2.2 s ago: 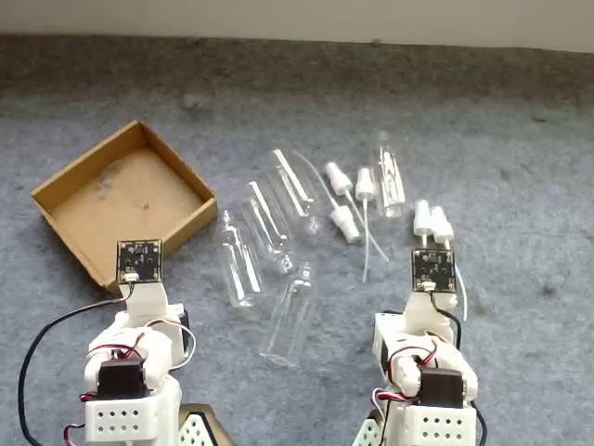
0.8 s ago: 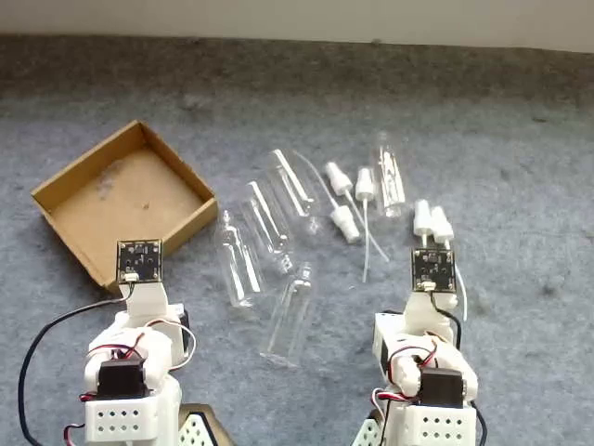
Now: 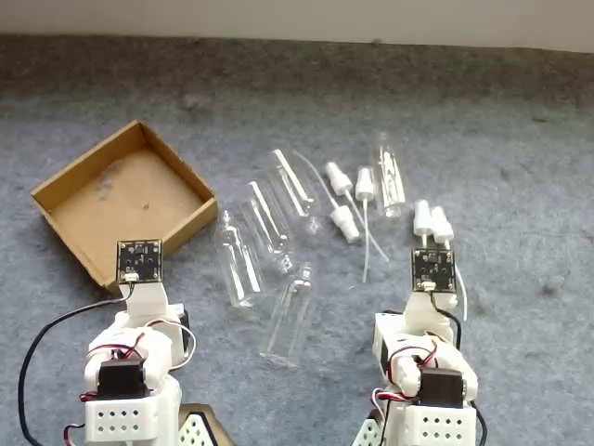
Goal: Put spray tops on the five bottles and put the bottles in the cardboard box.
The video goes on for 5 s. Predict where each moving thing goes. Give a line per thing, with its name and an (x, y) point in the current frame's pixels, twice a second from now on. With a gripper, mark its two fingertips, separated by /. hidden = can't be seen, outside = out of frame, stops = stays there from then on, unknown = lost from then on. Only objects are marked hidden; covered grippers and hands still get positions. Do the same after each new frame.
left gripper: (160, 314)/(169, 314) (160, 314)/(169, 314) (160, 314)/(169, 314) (160, 314)/(169, 314) (160, 314)/(169, 314) (160, 314)/(169, 314) (160, 313)/(170, 313) (161, 307)/(176, 305) (162, 302)/(181, 298) (156, 283)/(180, 283) (175, 262)/(204, 258)
right gripper: (408, 318)/(418, 319) (408, 318)/(418, 319) (408, 318)/(418, 319) (408, 318)/(418, 319) (408, 318)/(418, 319) (410, 318)/(420, 319) (419, 319)/(428, 321) stops

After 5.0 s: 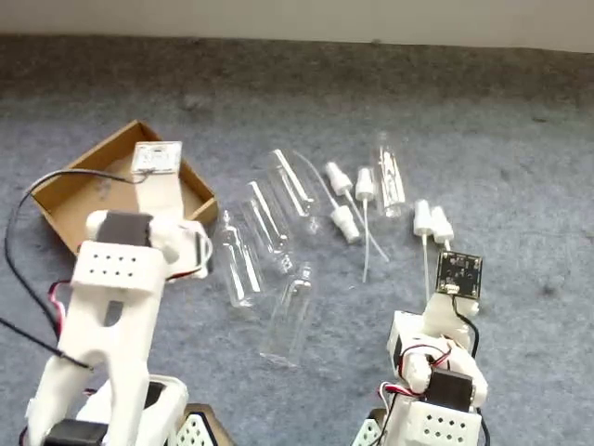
clear plastic bottle: (239, 261) (239, 261) (239, 261) (239, 261) (236, 263) (232, 268) (229, 275) (228, 269) (223, 256) (219, 243) (218, 237)
left gripper: (175, 262)/(204, 258) (186, 264)/(229, 252) (198, 266)/(254, 246) (201, 262)/(258, 236) (200, 266)/(258, 241) (202, 271)/(255, 251) (206, 273)/(250, 261) (204, 266)/(251, 255) (200, 249)/(250, 244) (195, 232)/(249, 233) (192, 223)/(249, 220)

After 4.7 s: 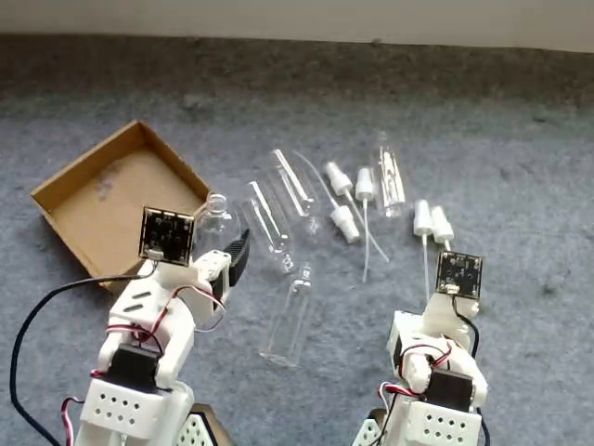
clear plastic bottle: (217, 238) (219, 236) (238, 220) (237, 225) (235, 230) (237, 234) (246, 241) (255, 247) (263, 252) stops
left gripper: (193, 226)/(249, 229) (191, 221)/(249, 215) (209, 204)/(270, 202) (208, 210)/(268, 208) (208, 216)/(267, 215) (211, 220)/(268, 221) (220, 224)/(276, 230) (229, 228)/(283, 239) (237, 231)/(290, 246) stops
right gripper: (423, 319)/(432, 321) (423, 319)/(432, 321) (417, 286)/(436, 293) (436, 280)/(457, 287) (455, 275)/(478, 281) (469, 258)/(494, 262) (448, 248)/(474, 249) (427, 238)/(453, 236) (408, 227)/(436, 223) (400, 217)/(428, 212) (404, 216)/(433, 211)

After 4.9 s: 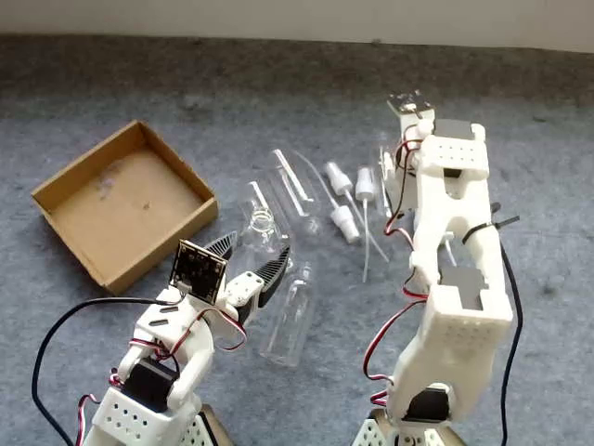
clear plastic bottle: (263, 252) (263, 252) (263, 252) (256, 247) (249, 242) (277, 252) (310, 294) (318, 309) (317, 306) (308, 288) (303, 283)
white spray top: hidden (424, 237) (424, 237) (423, 212) (422, 187) (376, 174) (395, 180) (375, 195) (358, 202) (355, 211) (334, 235)
left gripper: (238, 230)/(290, 246) (238, 230)/(290, 246) (238, 230)/(290, 246) (232, 225)/(285, 239) (225, 220)/(281, 232) (254, 227)/(311, 246) (296, 266)/(347, 297) (308, 279)/(356, 315) (307, 276)/(355, 313) (294, 260)/(346, 291) (289, 255)/(342, 285)
right gripper: (403, 215)/(432, 209) (407, 221)/(438, 216) (409, 230)/(432, 225) (412, 198)/(436, 195) (415, 167)/(439, 165) (360, 172)/(390, 165) (374, 171)/(416, 169) (351, 186)/(395, 184) (336, 197)/(377, 194) (334, 208)/(374, 205) (316, 233)/(352, 226)

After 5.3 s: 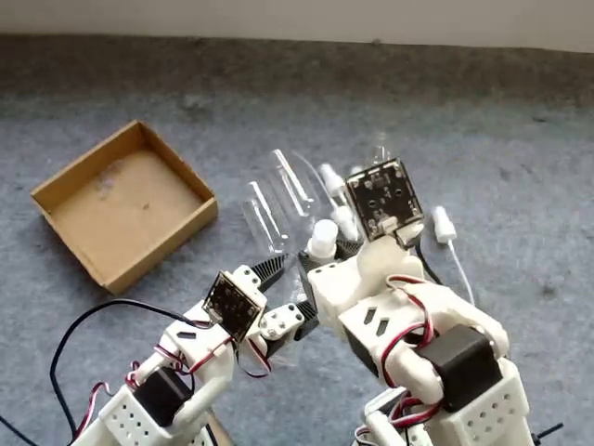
clear plastic bottle: (302, 282) (301, 281) (289, 265) (263, 250) (219, 226) (175, 203) (142, 185) (133, 163) (130, 139) (122, 139) (126, 142)
white spray top: (319, 251) (316, 254) (301, 242) (270, 227) (223, 205) (176, 183) (143, 166) (134, 135) (130, 102) (107, 101) (112, 106)
left gripper: (289, 254)/(341, 283) (287, 253)/(339, 282) (273, 241)/(328, 265) (243, 226)/(301, 244) (196, 204)/(254, 214) (149, 182)/(207, 184) (116, 165)/(176, 161) (105, 142)/(169, 135) (105, 117)/(161, 112) (95, 124)/(143, 111) (100, 125)/(146, 113)
right gripper: (302, 251)/(336, 241) (299, 254)/(334, 242) (308, 266)/(342, 246) (322, 265)/(356, 245) (336, 268)/(369, 254) (351, 271)/(382, 263) (356, 267)/(386, 262) (354, 256)/(384, 251) stops

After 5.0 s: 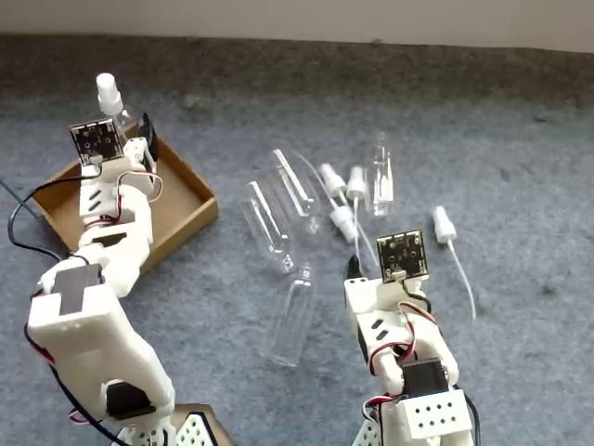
clear plastic bottle: (126, 142) (126, 148) (123, 150) (121, 150) (122, 153) (124, 156) (135, 161) stops
white spray top: (112, 106) (119, 111) (114, 113) (109, 115) (111, 118) (115, 121) (125, 129) stops
left gripper: (100, 125)/(146, 113) (100, 129)/(149, 120) (97, 131)/(145, 121) (94, 134)/(141, 121) (96, 136)/(143, 125) (98, 138)/(147, 128) (111, 177)/(165, 172) (114, 175)/(175, 168) (111, 173)/(173, 163) (104, 173)/(170, 165) (95, 183)/(169, 177)

